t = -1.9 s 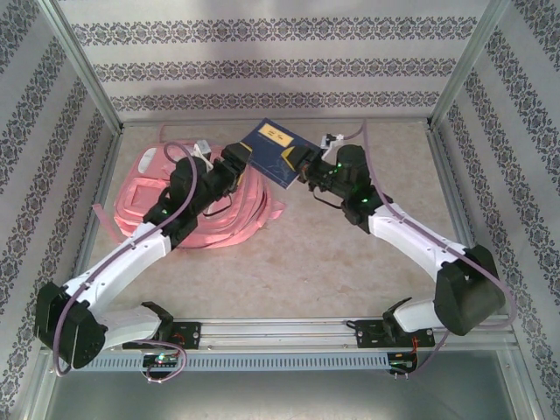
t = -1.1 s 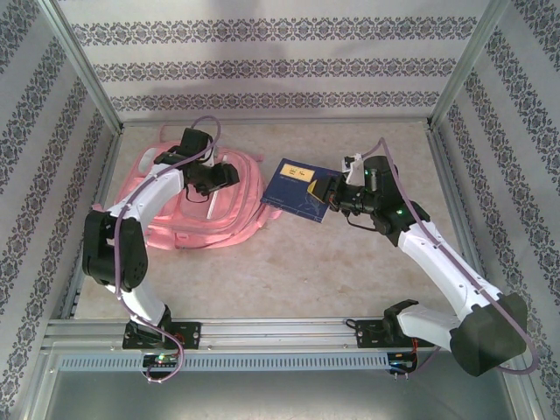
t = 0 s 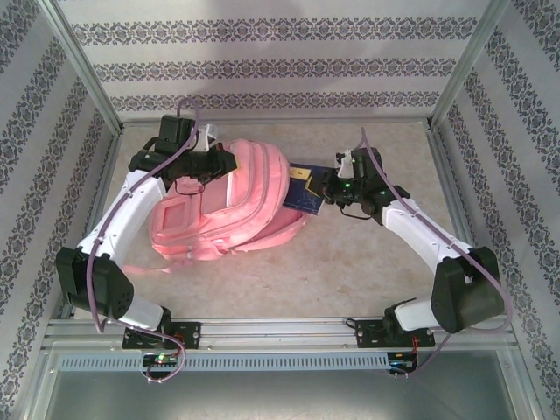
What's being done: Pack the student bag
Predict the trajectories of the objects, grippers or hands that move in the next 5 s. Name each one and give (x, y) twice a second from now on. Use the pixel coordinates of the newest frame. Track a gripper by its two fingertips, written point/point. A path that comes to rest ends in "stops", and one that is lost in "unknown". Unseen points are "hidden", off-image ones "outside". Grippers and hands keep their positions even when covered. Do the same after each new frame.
pink backpack: (223, 201) (229, 207) (228, 209) (227, 211) (223, 211) (218, 211) (216, 212) (220, 215) (225, 217) stops
dark blue book with yellow label: (301, 187) (280, 186) (277, 189) (275, 192) (251, 199) (228, 206) (213, 210) hidden hidden hidden hidden
robot's left gripper: (238, 166)/(239, 166) (230, 170)/(249, 165) (256, 187)/(277, 188) (260, 182)/(260, 182) (226, 171)/(226, 171) (224, 167)/(224, 167) (231, 169)/(232, 169) (269, 187)/(269, 187) (285, 183)/(293, 181) (253, 166)/(271, 158) (213, 167)/(232, 156)
robot's right gripper: (306, 186)/(308, 188) (280, 183)/(281, 184) (276, 187)/(277, 189) (278, 190)/(279, 191) (265, 202)/(267, 203) (207, 194)/(217, 201) (230, 195)/(250, 201) (287, 215)/(305, 215) (279, 246)/(294, 238) (253, 286)/(266, 272) (232, 289)/(250, 274)

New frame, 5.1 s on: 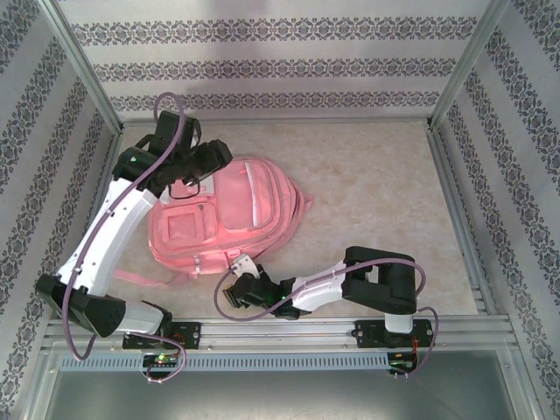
pink backpack: (225, 216) (226, 215) (227, 214) (227, 213) (227, 211) (230, 208) (236, 203) (251, 194) (269, 184) stops
robot's left gripper: (207, 169)/(226, 157) (196, 175)/(214, 163) (183, 206)/(202, 193) (165, 276)/(182, 257) (181, 281)/(192, 266) (182, 264)/(185, 260) (181, 256)/(184, 253) (187, 229)/(198, 222) (210, 227)/(222, 214) (229, 232)/(236, 220) (236, 223)/(237, 222)
robot's right gripper: (230, 286)/(249, 272) (236, 268)/(247, 263) (245, 263)/(246, 262) (253, 263)/(254, 262) (253, 263)/(254, 262) (258, 262)/(259, 261) (279, 249)/(279, 249) (287, 250)/(288, 249) (265, 254)/(266, 253) stops

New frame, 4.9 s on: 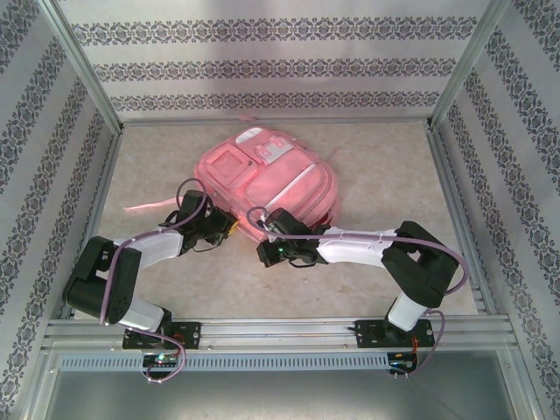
robot's left gripper: (236, 224)/(237, 222) (235, 224)/(236, 224) (232, 223)/(232, 223) (223, 200)/(229, 193) (212, 226)/(220, 213) (227, 221)/(232, 212) (232, 212)/(232, 212) (230, 209)/(230, 209) (228, 209)/(228, 209) (227, 205)/(227, 205) (194, 181)/(205, 171)
robot's right gripper: (261, 253)/(262, 253) (275, 256)/(276, 256) (300, 254)/(301, 254) (270, 250)/(271, 250) (247, 246)/(248, 245) (246, 245)/(247, 245) (248, 246)/(249, 246) (266, 247)/(267, 246) (287, 244)/(288, 244) (300, 235)/(301, 235) (253, 241)/(254, 241)

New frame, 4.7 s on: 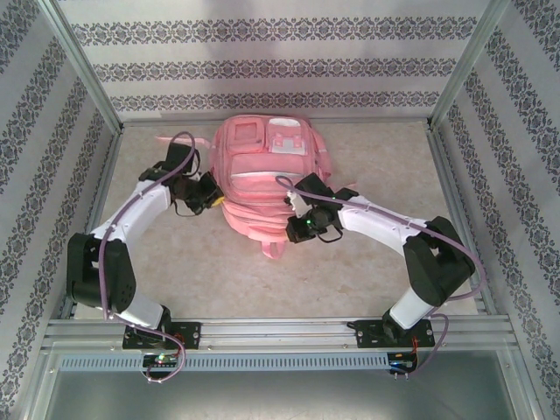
pink backpack: (270, 177) (268, 176) (265, 175) (266, 175) (266, 175) (266, 175) (266, 175) (270, 182) (275, 196) (277, 205) (280, 214)
robot's left gripper: (221, 198)/(221, 198) (193, 196)/(205, 184) (222, 218)/(229, 208) (228, 215)/(228, 215) (225, 211)/(225, 211) (223, 210)/(223, 210) (223, 210)/(223, 210) (253, 220)/(253, 220) (285, 262)/(289, 261) (258, 222)/(287, 224) (175, 218)/(206, 224)
robot's right gripper: (290, 237)/(291, 237) (242, 240)/(243, 240) (238, 237)/(239, 237) (242, 238)/(243, 238) (262, 234)/(263, 234) (289, 227)/(290, 227) (301, 219)/(304, 220) (322, 205)/(334, 205) (342, 206)/(358, 207) (341, 201)/(374, 201) (334, 192)/(366, 188)

